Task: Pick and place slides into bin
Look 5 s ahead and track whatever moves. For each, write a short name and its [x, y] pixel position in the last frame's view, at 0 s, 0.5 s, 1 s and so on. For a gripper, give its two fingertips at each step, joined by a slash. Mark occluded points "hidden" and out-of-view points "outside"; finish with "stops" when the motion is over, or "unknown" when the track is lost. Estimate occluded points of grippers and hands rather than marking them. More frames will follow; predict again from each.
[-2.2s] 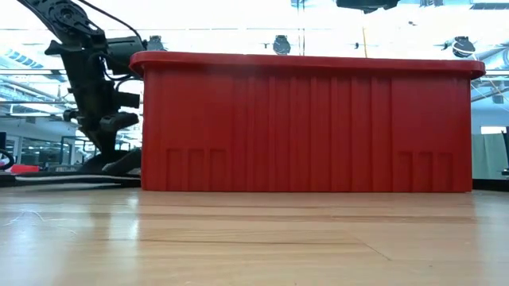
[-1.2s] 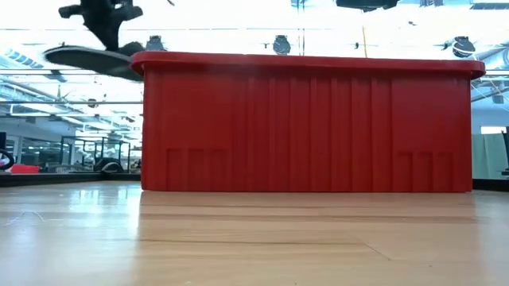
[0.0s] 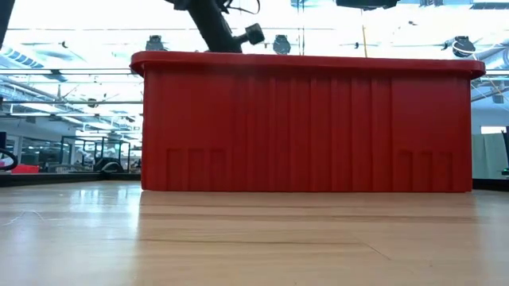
robot's left gripper: [240, 75]/[240, 75] [238, 101]/[238, 101] [234, 114]/[234, 114] [235, 121]/[235, 121] [232, 123]/[236, 122] [230, 124]/[241, 120] [231, 123]/[243, 120] [222, 105]/[233, 102] [214, 30]/[214, 30] [178, 13]/[178, 13] [131, 4]/[131, 4]
robot's right gripper: [336, 5]/[336, 5] [337, 6]/[337, 6] [337, 6]/[337, 6] [337, 6]/[337, 6] [338, 2]/[338, 2] outside outside outside outside outside outside

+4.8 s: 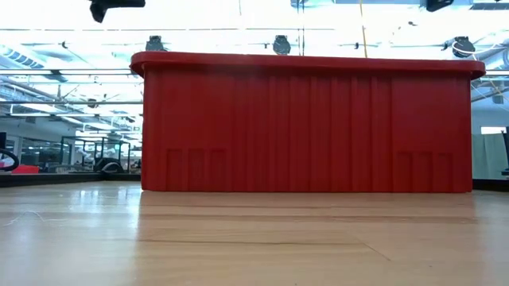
robot's left gripper: [149, 4]/[149, 3] [110, 6]/[110, 6] [98, 11]/[98, 11] [100, 26]/[99, 25] [103, 38]/[102, 37] [102, 44]/[100, 42] [114, 50]/[114, 49] stops

